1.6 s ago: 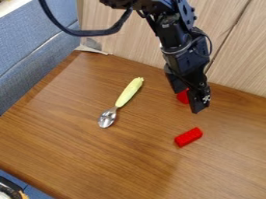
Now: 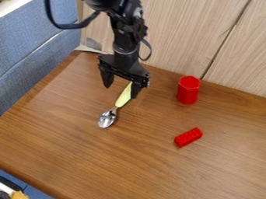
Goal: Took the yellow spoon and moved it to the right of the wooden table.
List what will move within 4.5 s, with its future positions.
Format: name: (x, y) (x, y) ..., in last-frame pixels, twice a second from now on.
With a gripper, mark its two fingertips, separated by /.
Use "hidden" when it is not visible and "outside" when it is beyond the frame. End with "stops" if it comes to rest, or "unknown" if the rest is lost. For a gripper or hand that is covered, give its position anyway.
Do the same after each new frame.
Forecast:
yellow-handled spoon: (121, 101) (121, 101) (121, 102) (121, 98) (124, 96) (133, 116) (141, 135) (145, 143) stops
robot gripper: (107, 87)/(133, 98) (113, 95)/(132, 101) (117, 100)/(131, 104) (118, 96)/(131, 100) (121, 93)/(134, 98) (130, 111)/(143, 117) (140, 130)/(153, 137) (143, 138)/(157, 146) (140, 133)/(160, 147) (139, 116)/(164, 133)

